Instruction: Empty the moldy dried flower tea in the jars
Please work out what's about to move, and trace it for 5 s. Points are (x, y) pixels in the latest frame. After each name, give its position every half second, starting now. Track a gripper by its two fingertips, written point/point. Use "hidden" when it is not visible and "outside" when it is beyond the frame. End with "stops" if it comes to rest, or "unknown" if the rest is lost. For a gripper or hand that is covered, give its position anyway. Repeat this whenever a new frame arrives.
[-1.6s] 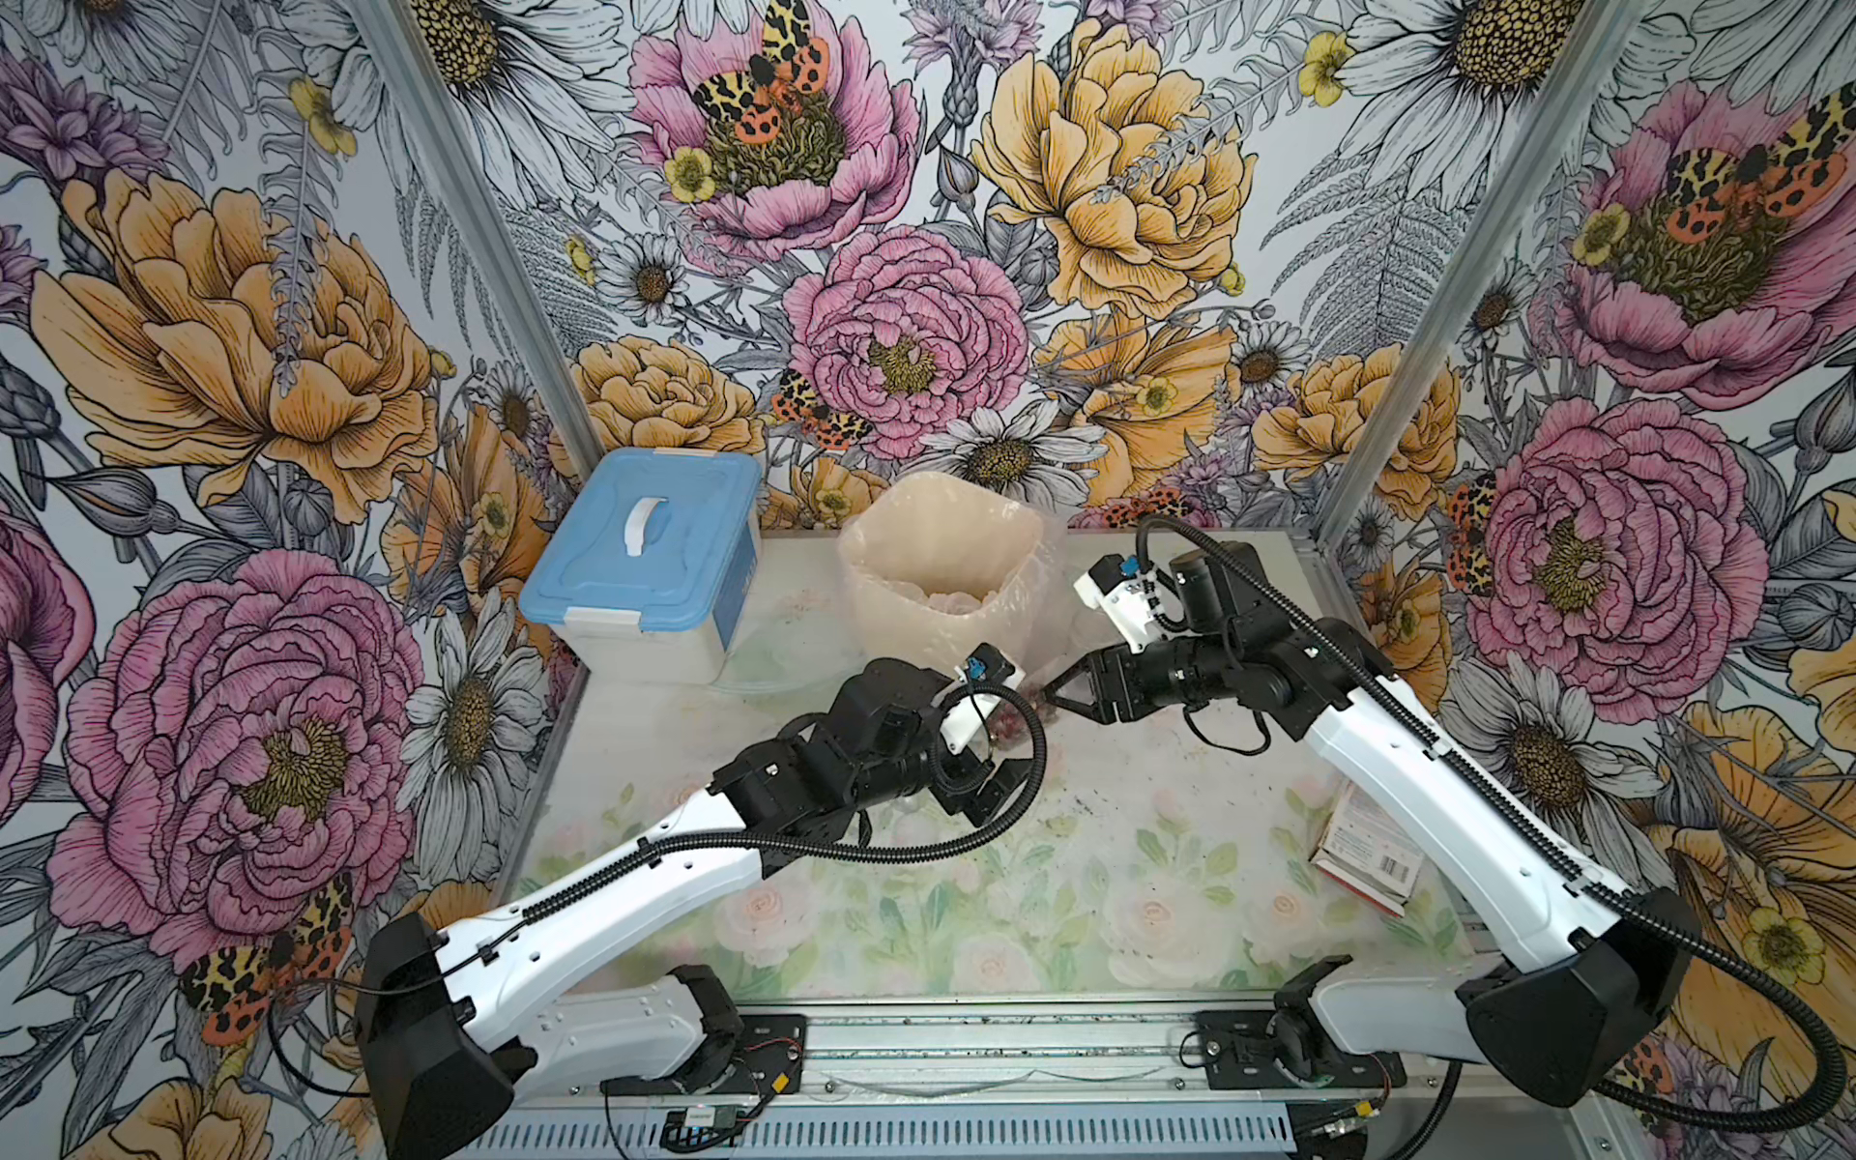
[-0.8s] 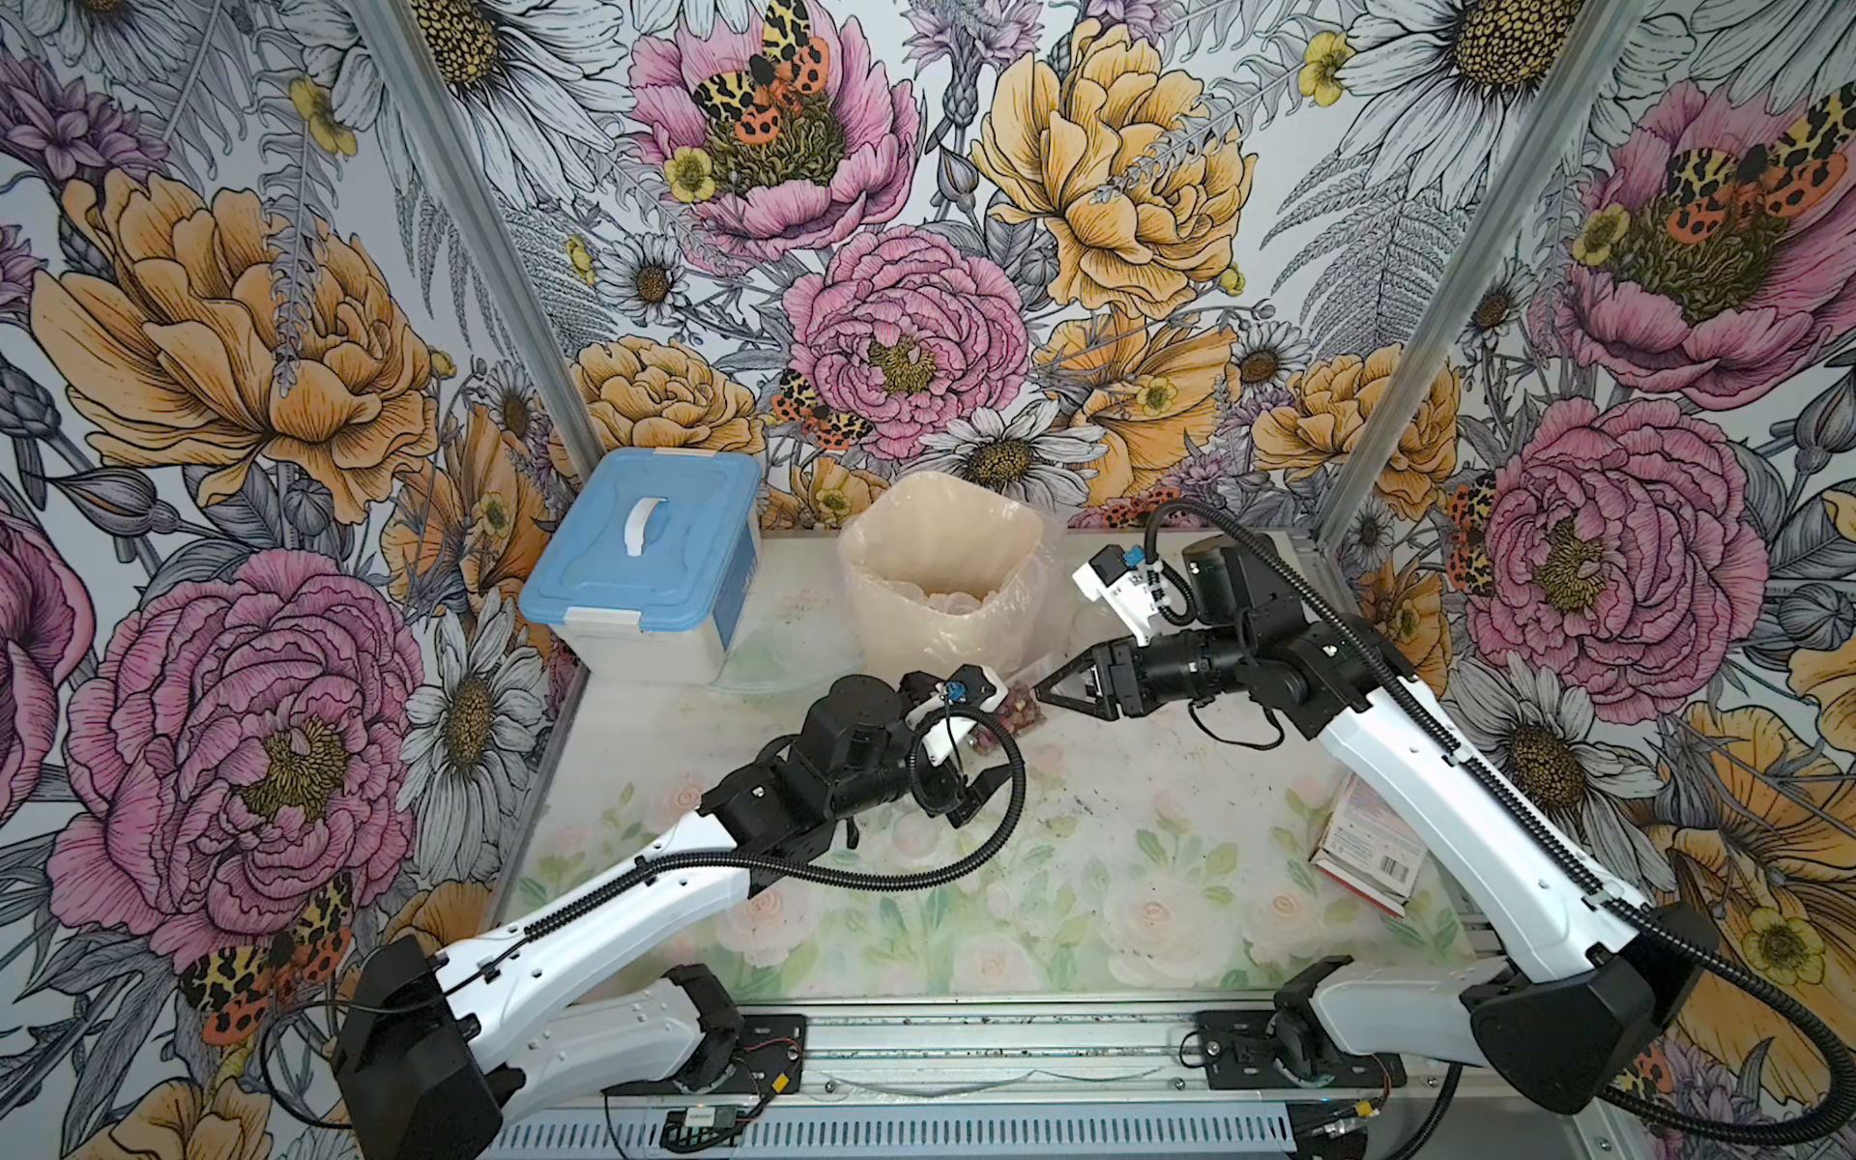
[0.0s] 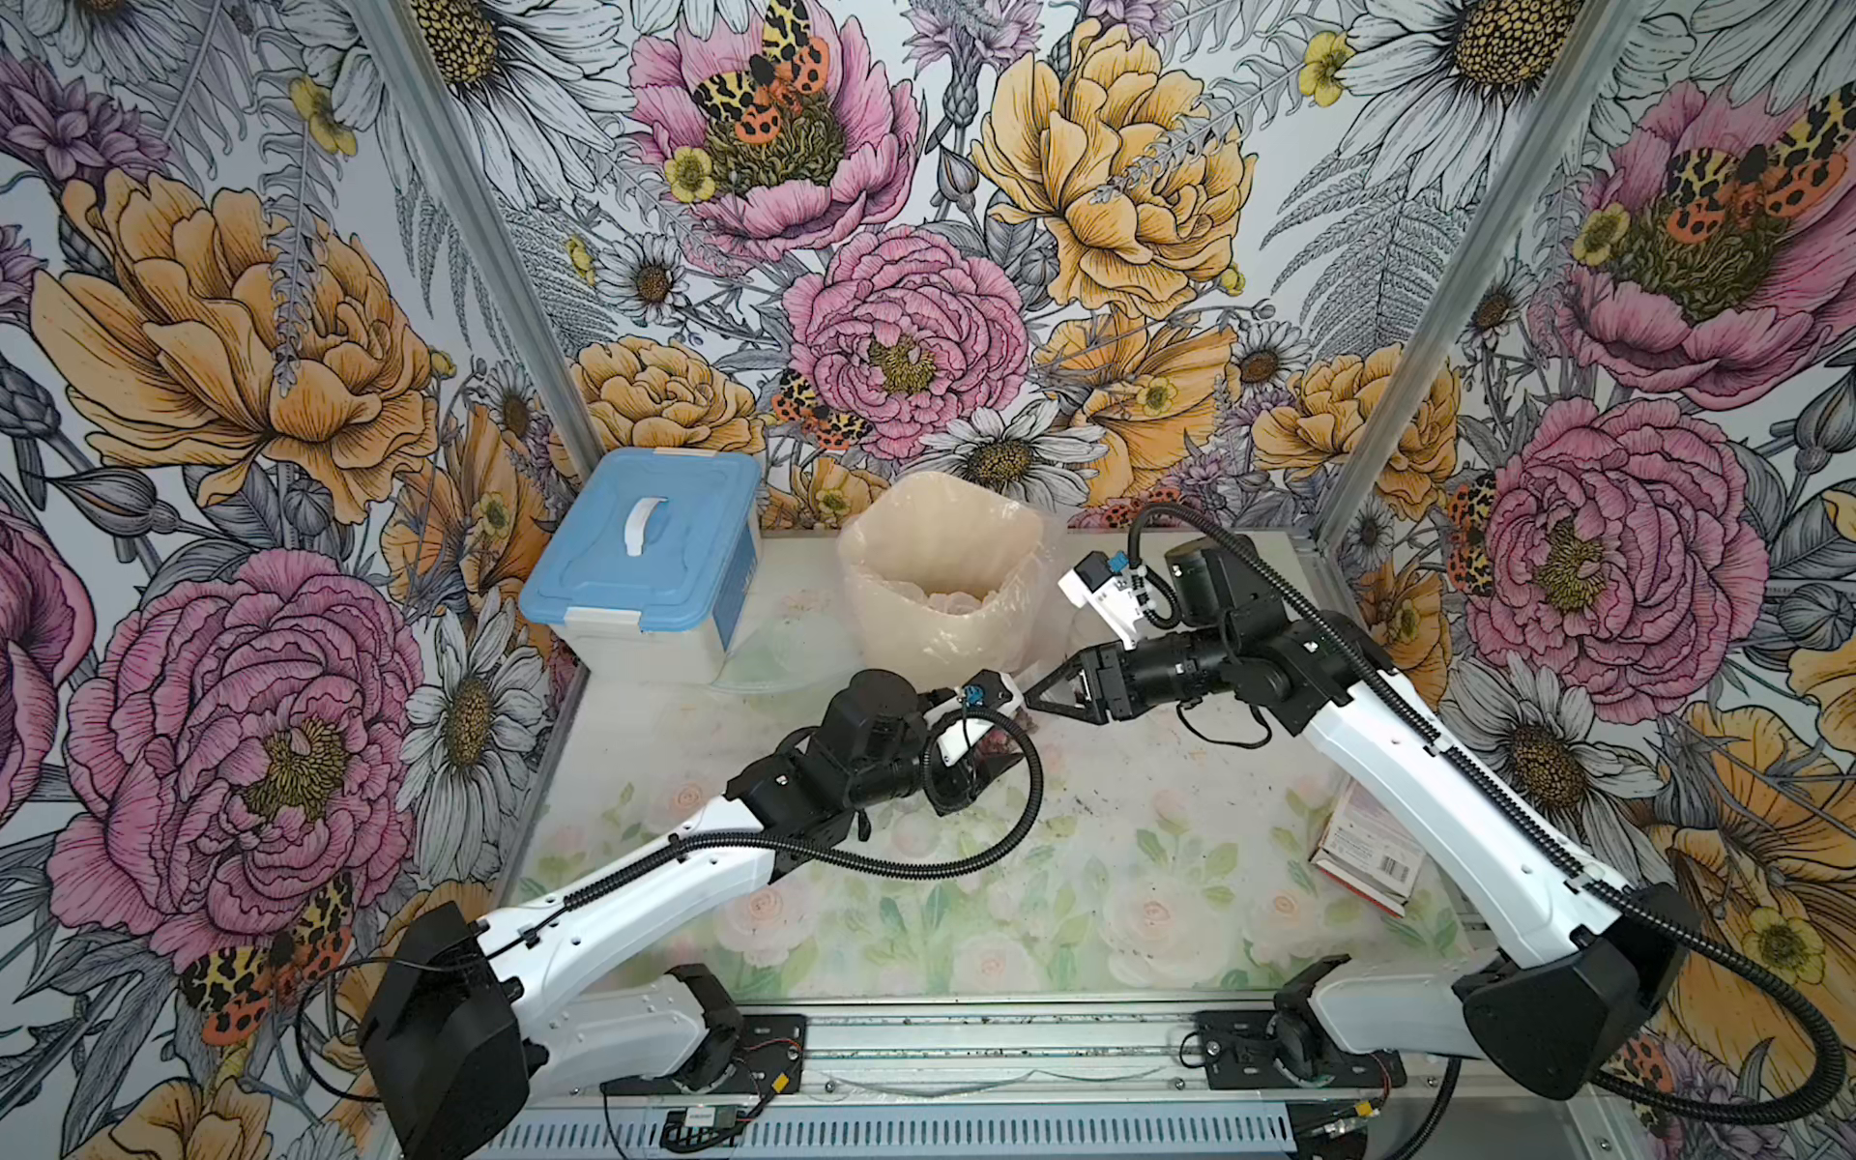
robot's left gripper: (994, 712)/(1021, 757) (993, 716)/(1018, 759) (979, 708)/(1005, 751) (973, 705)/(999, 748) (973, 711)/(997, 755) (981, 735)/(997, 779) (981, 741)/(996, 785) (959, 715)/(980, 759) (957, 711)/(979, 756) (961, 721)/(980, 766) (966, 744)/(981, 789)
robot's right gripper: (1028, 700)/(1049, 693) (1025, 700)/(1046, 693) (1020, 689)/(1056, 680) (1021, 692)/(1049, 688) (1025, 699)/(1046, 693) (1026, 718)/(1040, 694) (1028, 727)/(1040, 694) (1033, 687)/(1070, 670) (1005, 703)/(1039, 699) (1011, 717)/(1033, 709) (1020, 740)/(1033, 708)

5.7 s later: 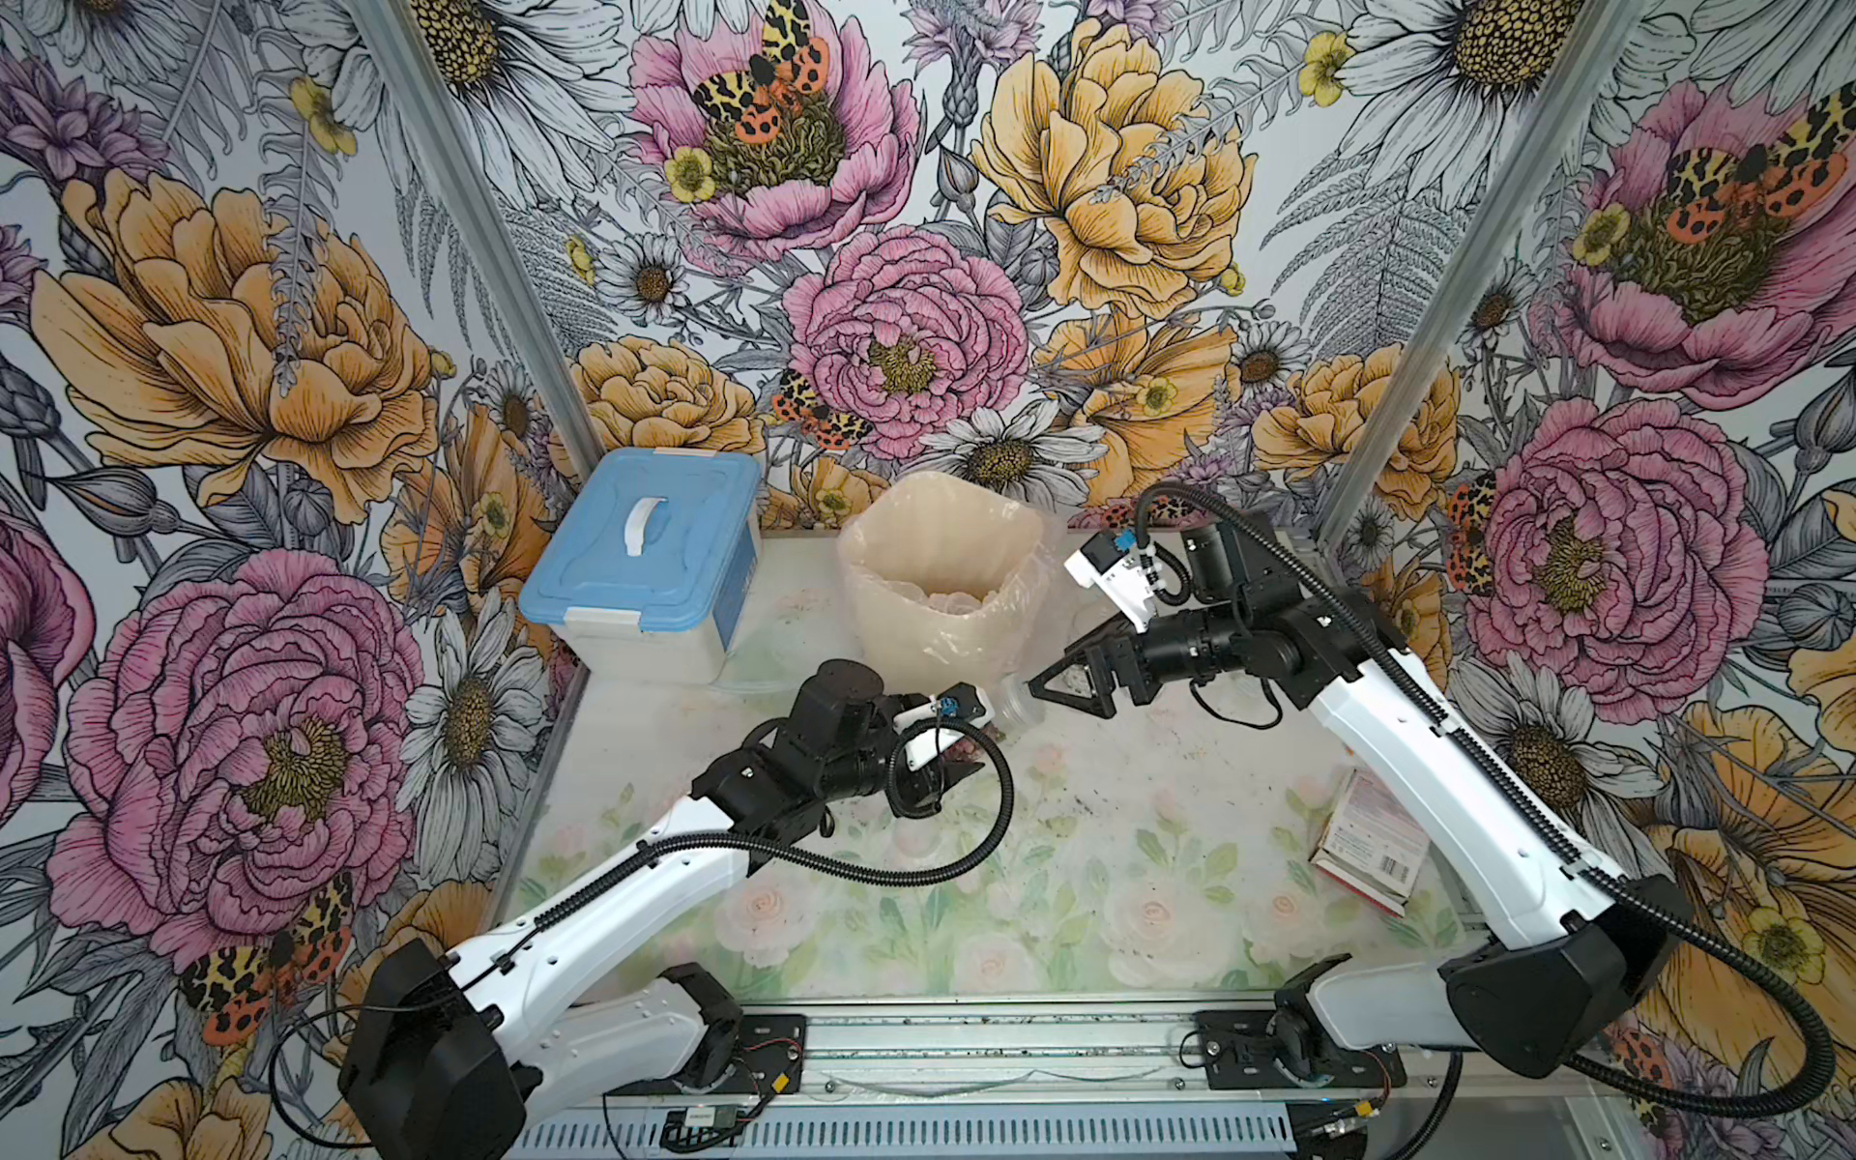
robot's left gripper: (960, 721)/(980, 766) (958, 715)/(978, 759) (957, 713)/(977, 758) (964, 740)/(981, 785) (971, 750)/(984, 794) (976, 723)/(994, 769) (972, 709)/(991, 754) (974, 714)/(992, 759) (988, 743)/(999, 787) (986, 751)/(997, 795) (979, 731)/(993, 776)
robot's right gripper: (1032, 689)/(1066, 659) (1019, 687)/(1058, 686) (1012, 707)/(1041, 706) (1022, 736)/(1041, 717) (1027, 751)/(1040, 705) (1049, 678)/(1086, 649) (1028, 691)/(1065, 692) (1025, 707)/(1045, 703) (1039, 732)/(1049, 699) (1040, 737)/(1050, 690) (1045, 701)/(1071, 662)

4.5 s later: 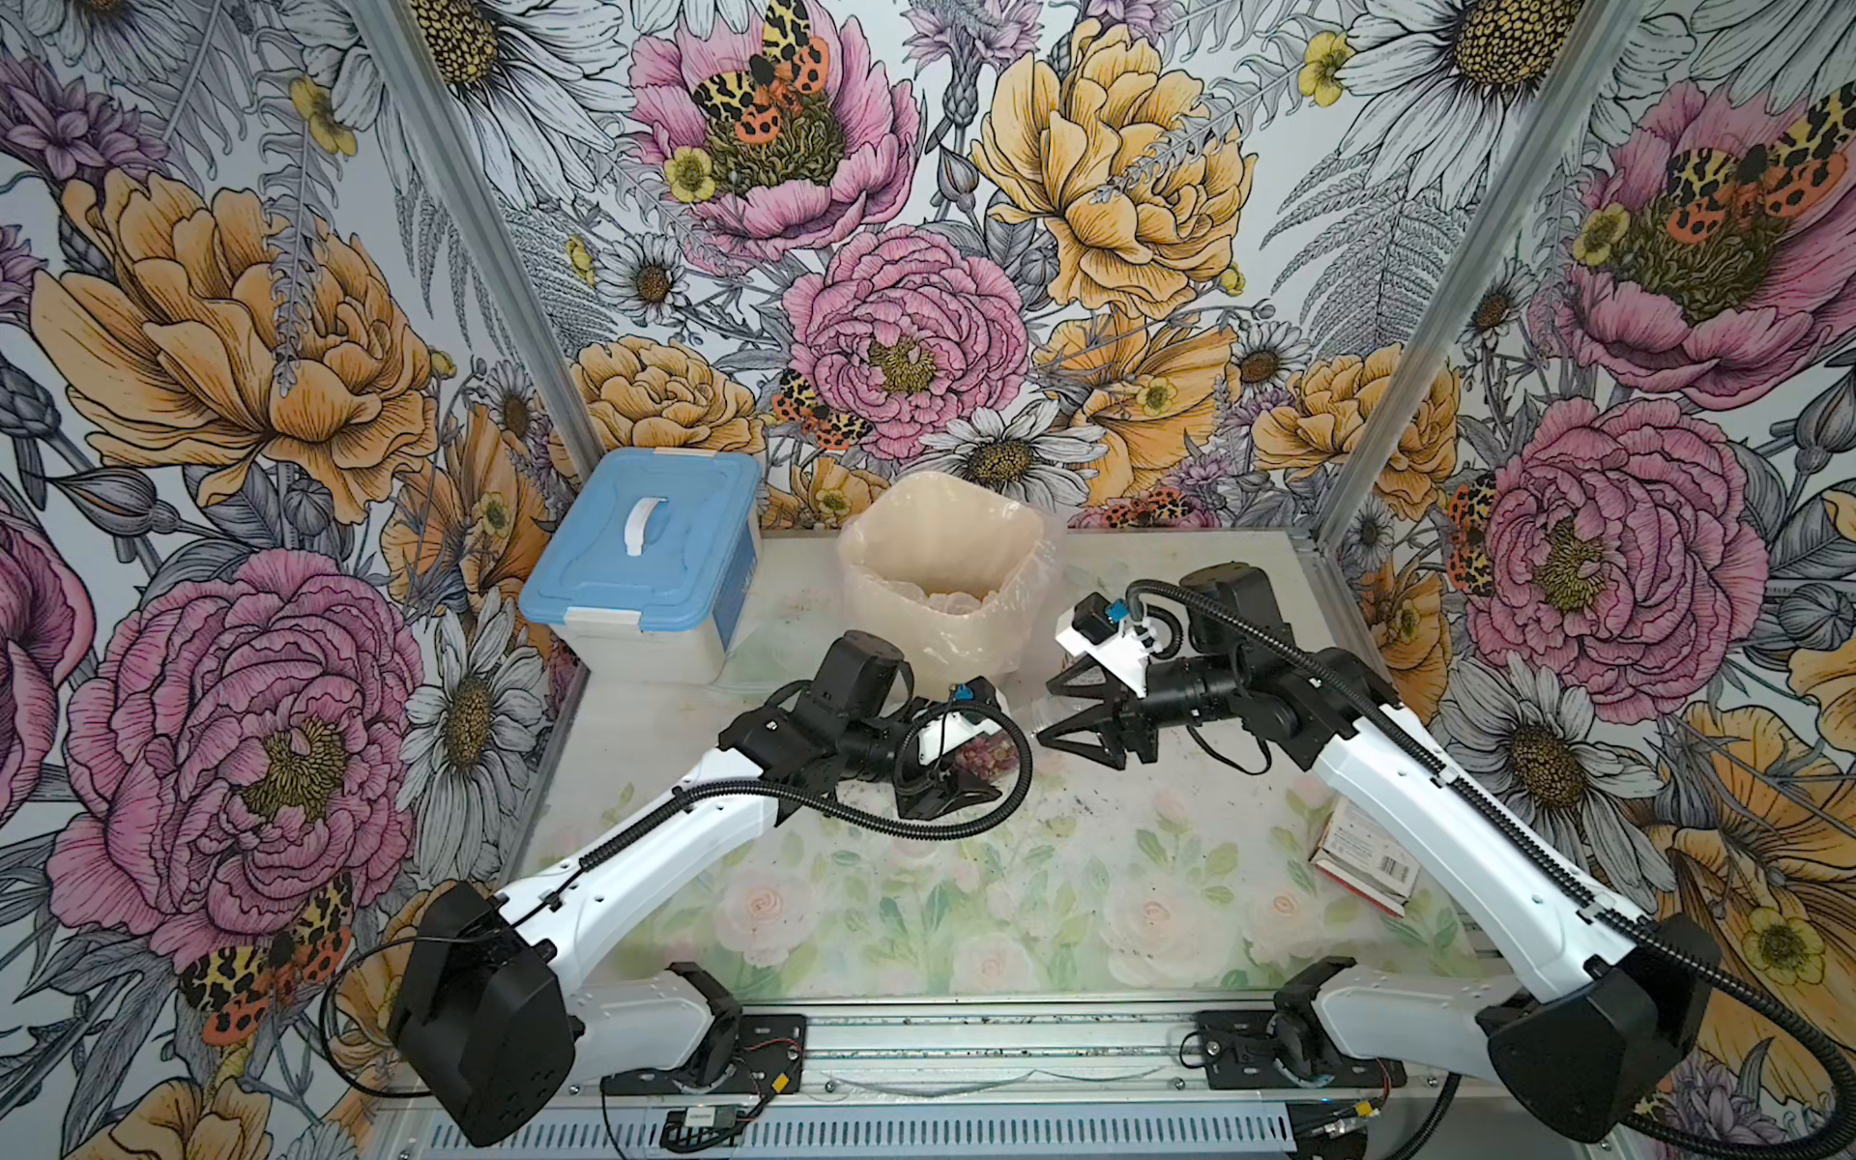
robot's left gripper: (986, 751)/(997, 795) (979, 731)/(993, 776) (977, 720)/(994, 766) (977, 719)/(993, 765) (976, 722)/(993, 767) (976, 724)/(992, 770) (977, 721)/(993, 767) stops
robot's right gripper: (1040, 737)/(1050, 690) (1045, 701)/(1071, 662) (1029, 690)/(1061, 683) (1021, 703)/(1044, 697) (1023, 708)/(1043, 702) (1028, 710)/(1046, 705) (1032, 710)/(1048, 704) stops

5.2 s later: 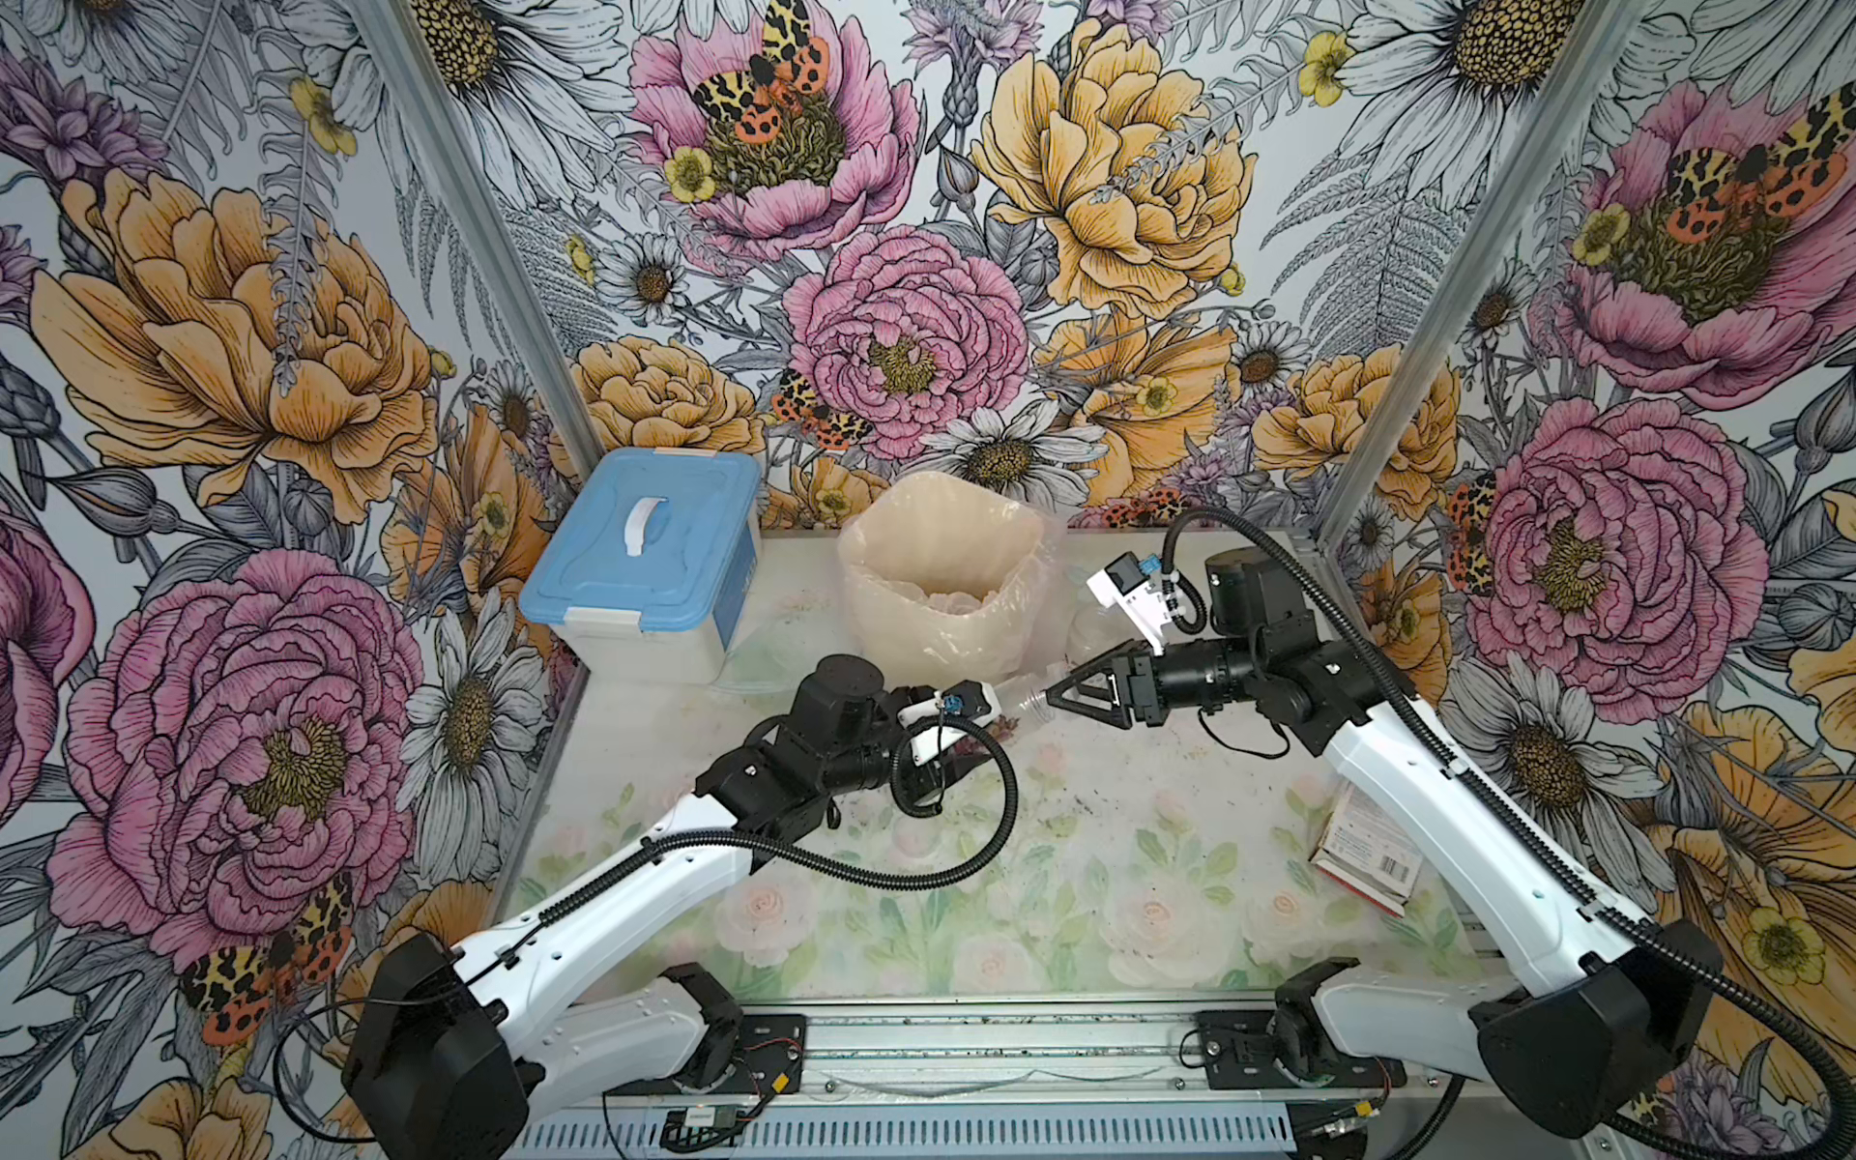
clear jar of dried flower tea: (986, 725) (992, 690) (989, 676) (989, 676) (987, 669) (984, 637) (985, 606) (988, 593) (987, 585) (991, 575) (1013, 549)
clear jar lid: (1053, 690) (1096, 699) (1122, 766) (1120, 792) stops
robot's left gripper: (970, 710)/(988, 755) (965, 686)/(989, 731) (963, 669)/(989, 715) (964, 668)/(990, 714) (964, 666)/(991, 711) (981, 637)/(1012, 675) (995, 606)/(1026, 641) (998, 600)/(1028, 634) (998, 596)/(1029, 630) (995, 592)/(1032, 630) (944, 587)/(1011, 642)
robot's right gripper: (1049, 695)/(1064, 683) (1091, 698)/(1124, 690) (1118, 765)/(1159, 761) (1111, 795)/(1155, 793) (1101, 780)/(1151, 777) (1077, 647)/(1116, 624) (1029, 629)/(1056, 593) (966, 625)/(994, 586) (954, 615)/(977, 587) (952, 609)/(978, 582) (988, 561)/(1027, 535)

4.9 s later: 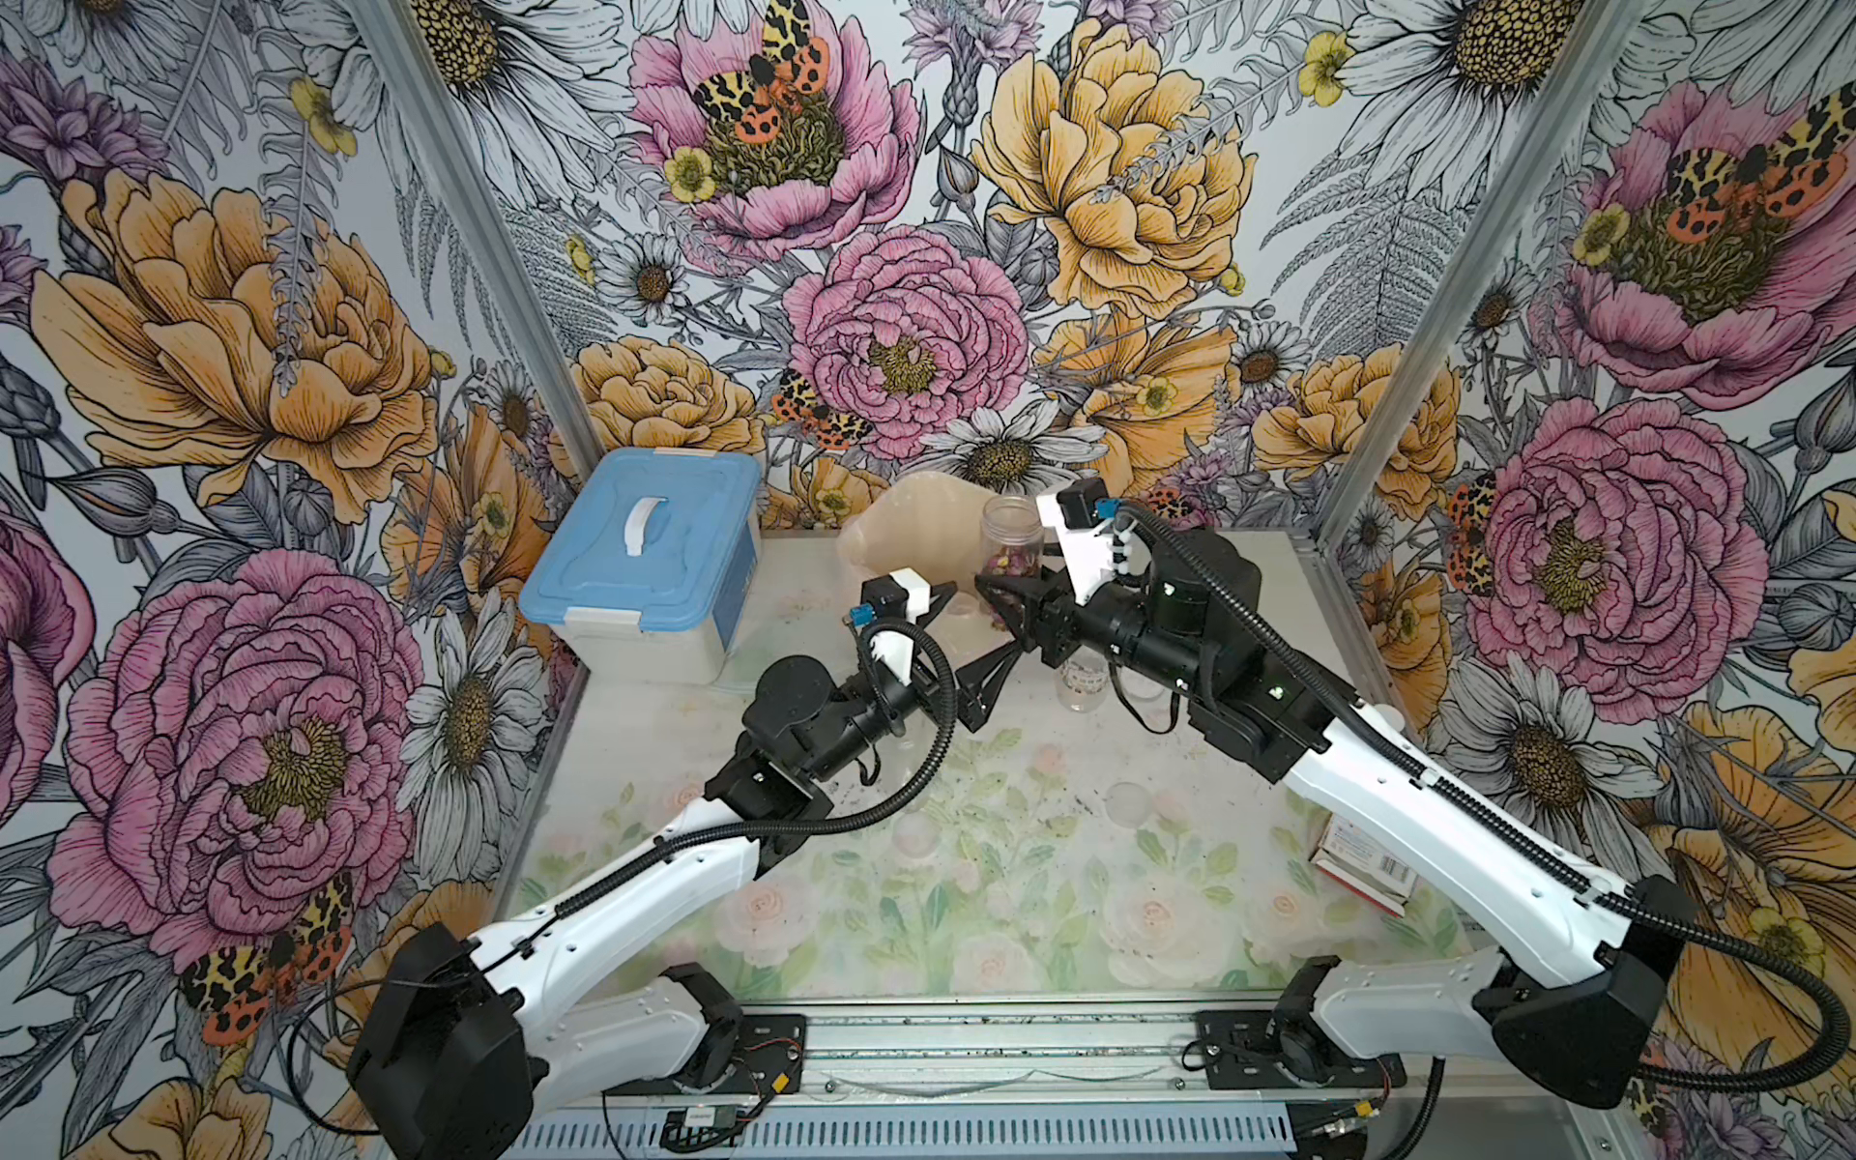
clear jar of dried flower tea: (1009, 554) (1027, 528) (1021, 516) (1029, 533) (1029, 529) (1028, 513) (1031, 502) (1036, 505) (1037, 505) (1037, 510) (1033, 535)
robot's left gripper: (959, 588)/(1023, 643) (904, 607)/(976, 657) (877, 619)/(952, 659) (853, 627)/(929, 663) (846, 626)/(923, 660) (817, 628)/(895, 657) (797, 630)/(874, 655) (793, 628)/(868, 646) (794, 583)/(864, 593) (841, 518)/(889, 524) (931, 514)/(964, 517)
robot's right gripper: (979, 579)/(1015, 553) (1020, 533)/(1057, 501) (1054, 520)/(1074, 480) (1047, 536)/(1049, 495) (1038, 527)/(1028, 490) (1025, 507)/(1007, 473) (1032, 493)/(1014, 458) (1039, 514)/(1028, 476) (1031, 530)/(1037, 488) (1035, 506)/(1061, 463) (1015, 571)/(1039, 531)

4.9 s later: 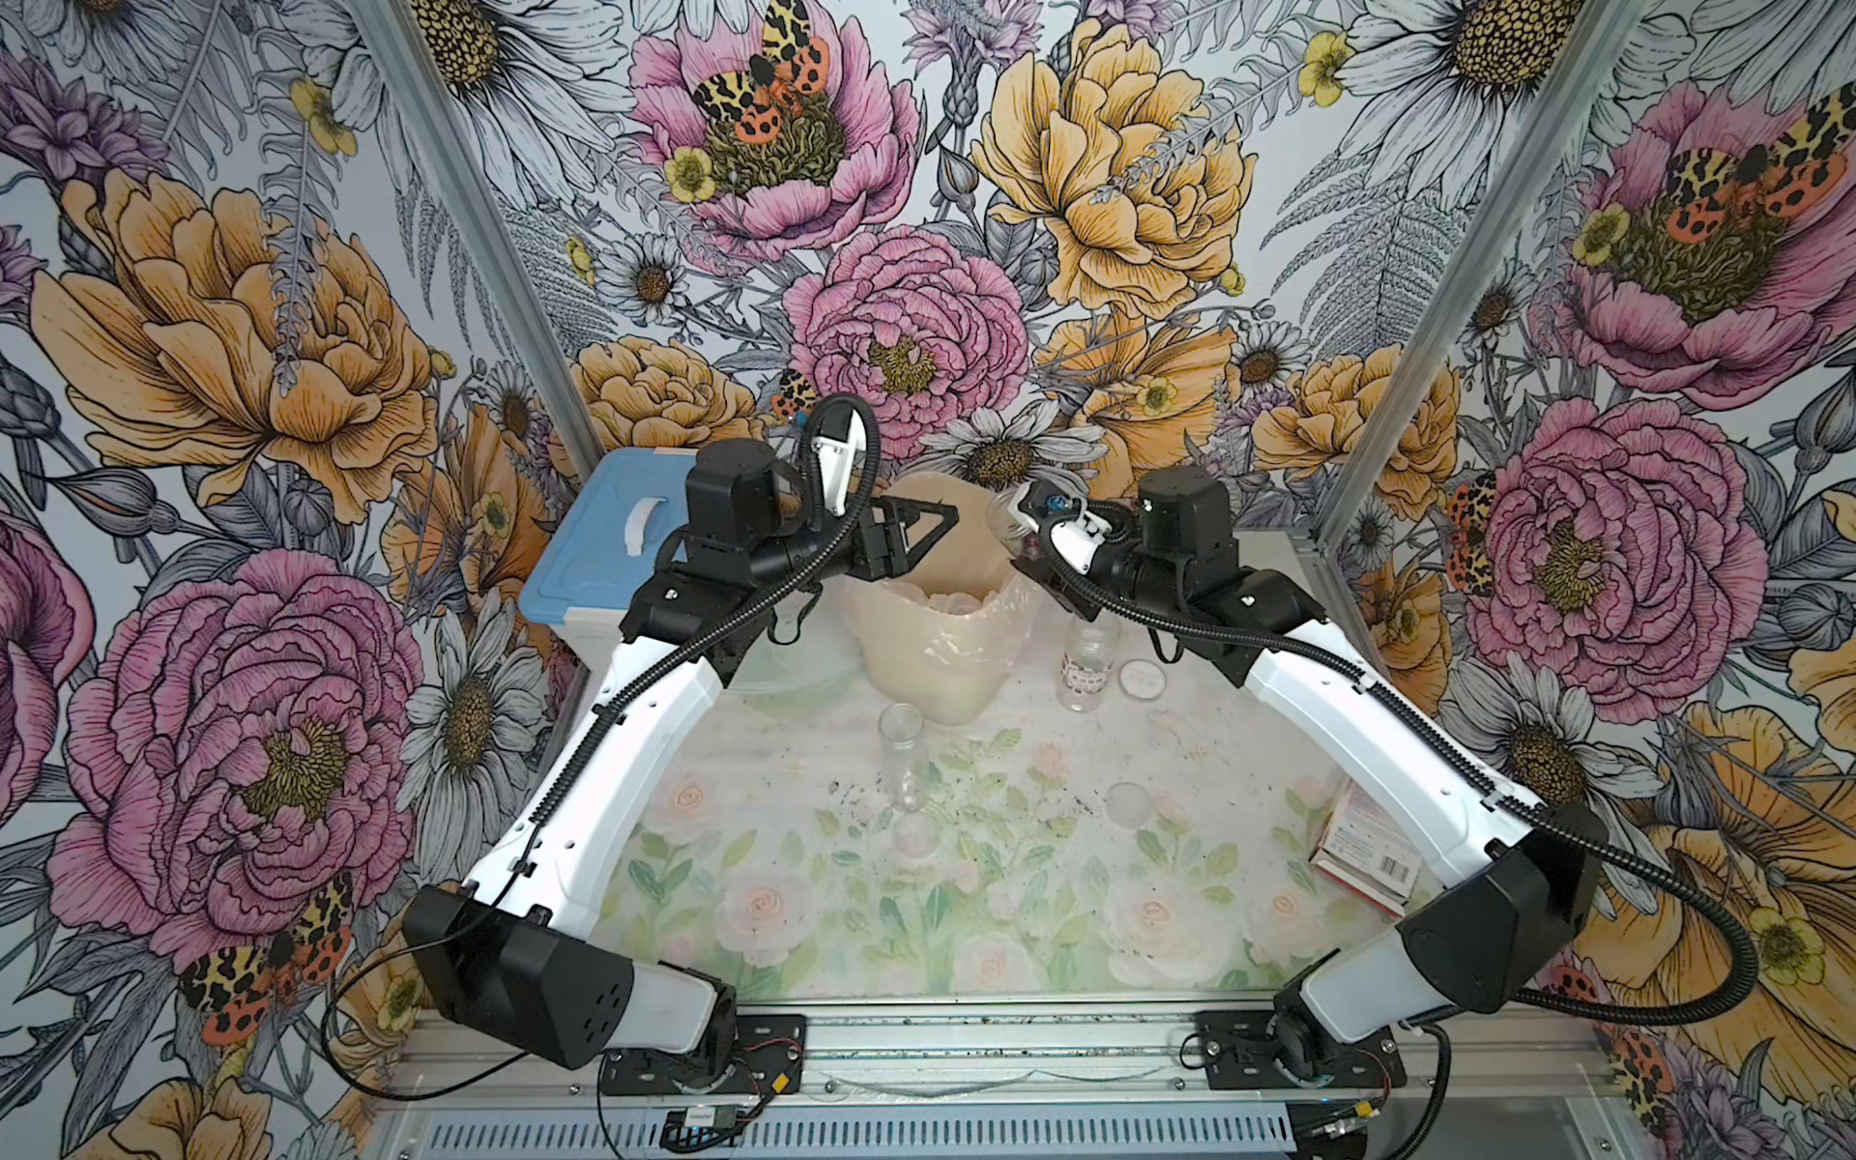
clear jar of dried flower tea: (1032, 534) (1035, 542) (1031, 544) (1027, 545) (1021, 534) (1024, 525) (1032, 506) stops
robot's left gripper: (919, 511)/(955, 515) (961, 526)/(985, 527) (982, 537)/(1000, 538) (988, 555)/(991, 555) (991, 539)/(995, 539) (980, 512)/(983, 512) (987, 495)/(991, 495) (1005, 491)/(1008, 490) (1010, 492)/(1013, 491) (1011, 494)/(1014, 494) (975, 505)/(1006, 502)
robot's right gripper: (1017, 559)/(1042, 519) (1012, 578)/(1035, 538) (1000, 586)/(1021, 544) (1008, 598)/(1028, 555) (1013, 594)/(1054, 527) (1058, 578)/(1120, 538) (1103, 477)/(1104, 529) (1080, 477)/(1065, 529) (1080, 464)/(1060, 508) stops

